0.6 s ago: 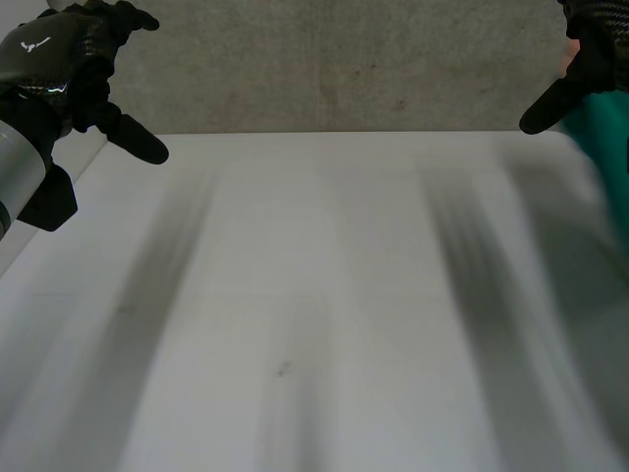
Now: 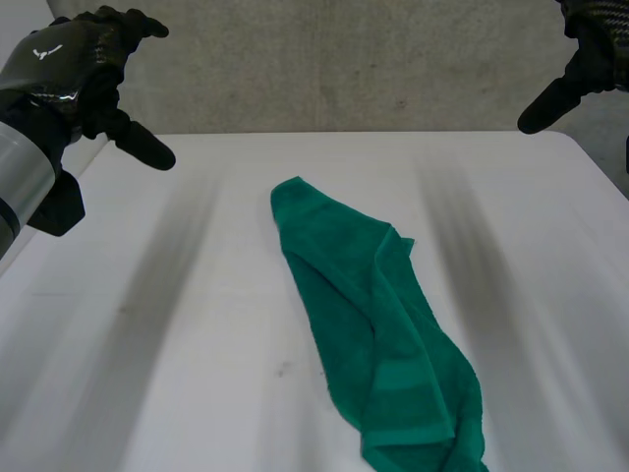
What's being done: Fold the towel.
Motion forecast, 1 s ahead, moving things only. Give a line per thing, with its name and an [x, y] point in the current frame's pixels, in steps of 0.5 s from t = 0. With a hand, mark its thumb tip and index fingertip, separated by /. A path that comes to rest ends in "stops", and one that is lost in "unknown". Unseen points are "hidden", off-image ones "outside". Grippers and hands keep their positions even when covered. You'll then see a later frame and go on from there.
green towel: [378, 329] [378, 329] [392, 325]
left robot hand: [171, 163]/[165, 32] [214, 207]/[217, 96] [226, 216]/[231, 111]
right robot hand: [523, 127]/[538, 0] [454, 304]/[425, 213] [432, 279]/[413, 244]

